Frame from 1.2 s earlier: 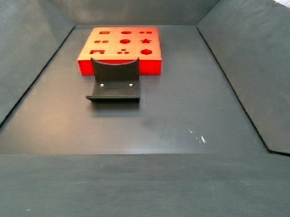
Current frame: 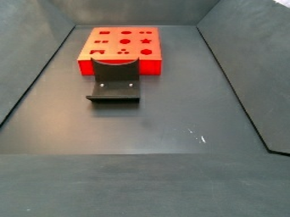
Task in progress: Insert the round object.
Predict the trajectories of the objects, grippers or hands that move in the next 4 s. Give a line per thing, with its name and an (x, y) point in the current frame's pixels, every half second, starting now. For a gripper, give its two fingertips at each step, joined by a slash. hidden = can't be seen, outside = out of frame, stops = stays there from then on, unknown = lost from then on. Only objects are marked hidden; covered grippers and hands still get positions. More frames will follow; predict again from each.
green cylinder peg: hidden (126, 1) (119, 9) (119, 14) (121, 18) (123, 21) (123, 24) stops
robot gripper: outside outside outside (112, 13)/(126, 13) (113, 14)/(127, 14) (116, 17)/(129, 17) (115, 20)/(129, 20) (116, 22)/(129, 22) (117, 23)/(130, 23)

